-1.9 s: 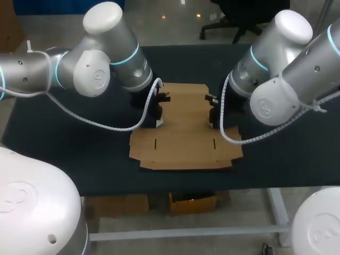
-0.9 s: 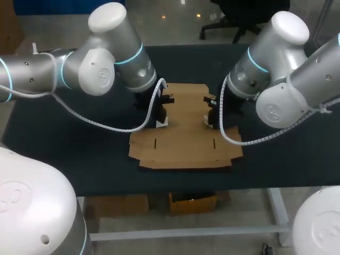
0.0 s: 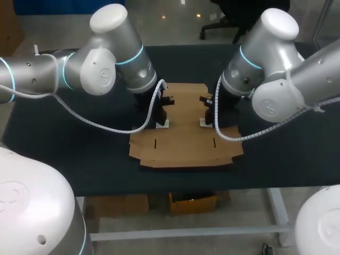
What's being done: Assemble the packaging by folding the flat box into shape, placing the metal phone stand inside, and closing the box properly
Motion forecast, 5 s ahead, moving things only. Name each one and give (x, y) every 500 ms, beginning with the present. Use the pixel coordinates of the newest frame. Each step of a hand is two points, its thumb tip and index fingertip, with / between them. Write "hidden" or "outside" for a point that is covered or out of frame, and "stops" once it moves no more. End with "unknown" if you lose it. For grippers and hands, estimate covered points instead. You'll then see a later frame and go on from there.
robot's left gripper: (162, 121) (162, 121) (161, 120) (158, 117) (149, 110) (142, 107) (135, 103) (134, 103) (134, 103) (133, 101) (127, 106)
robot's right gripper: (210, 122) (210, 123) (215, 119) (228, 120) (235, 116) (238, 112) (241, 109) (243, 109) (243, 109) (243, 107) (249, 113)

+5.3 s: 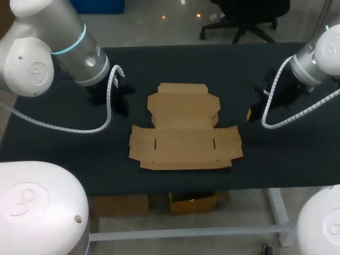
robot's left gripper: (124, 111) (124, 121) (124, 130) (123, 138) (122, 145) (122, 151) (124, 154) (125, 158) (127, 162) (128, 165) (129, 166)
robot's right gripper: (253, 118) (257, 131) (259, 138) (258, 145) (260, 150) (258, 155) (257, 158) (254, 160) (248, 161) (245, 161) (242, 162)

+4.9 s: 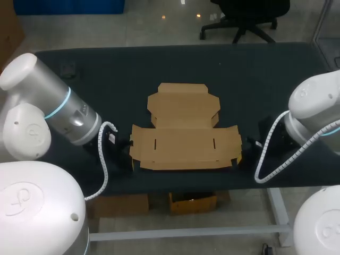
robot's left gripper: (129, 166) (130, 167) (131, 166) (132, 166) (134, 166) (136, 166) (138, 166) (138, 165) (139, 166) (141, 165) (143, 164)
robot's right gripper: (243, 162) (242, 164) (239, 164) (237, 164) (237, 164) (236, 165) stops

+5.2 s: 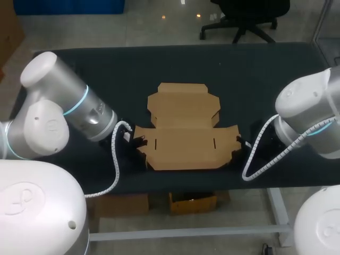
robot's left gripper: (143, 163) (144, 163) (145, 162) (148, 162) (149, 160) (148, 157) (152, 159) (153, 160) (158, 162) (159, 164) (160, 166)
robot's right gripper: (233, 163) (233, 163) (232, 161) (230, 158) (227, 158) (225, 158) (224, 159) (222, 161) (221, 162) (219, 163) (217, 165)

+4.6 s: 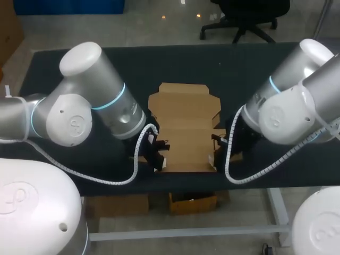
flat brown cardboard box: (186, 130) (186, 130) (186, 130) (186, 130) (186, 131) (186, 130) (179, 123) (153, 110) (135, 102) stops
hand on the left: outside (335, 20)/(337, 23) (274, 6)/(270, 9) outside (151, 22)/(148, 25) (152, 47)/(151, 55) (151, 76)/(146, 80) (116, 60)/(110, 63) (100, 49)/(95, 53) (128, 63)/(123, 70) (155, 78)/(151, 86)
hand on the right: outside outside outside (265, 36)/(269, 40) (233, 41)/(239, 45) (210, 22)/(214, 26) (178, 8)/(182, 9) (163, 6)/(167, 7) (157, 7)/(160, 8) outside outside
robot's left gripper: (159, 165) (160, 166) (161, 166) (162, 167) (161, 168) (160, 165) (155, 161) (148, 155) (139, 151) (134, 150) (127, 149)
robot's right gripper: (218, 163) (216, 166) (215, 168) (214, 169) (214, 171) (215, 168) (225, 167) (237, 166) (247, 161) (255, 155) (262, 146)

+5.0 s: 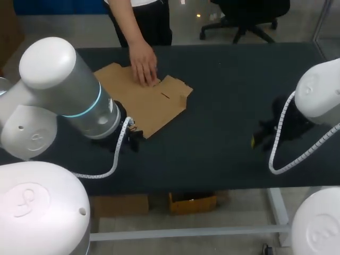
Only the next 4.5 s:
hand on the left: (155, 78)/(151, 86) (164, 115)/(155, 127) (122, 100)/(114, 104) (178, 69)/(171, 73) (235, 38)/(229, 42) (283, 39)/(279, 45) outside outside outside outside
robot's left gripper: (127, 149) (124, 150) (123, 147) (122, 146) (122, 146) (123, 145) (118, 144) (109, 142) (105, 136) (102, 135)
robot's right gripper: (262, 146) (267, 138) (276, 133) (277, 131) (277, 132) (277, 131) (278, 123) (275, 115) (270, 111) (267, 108)

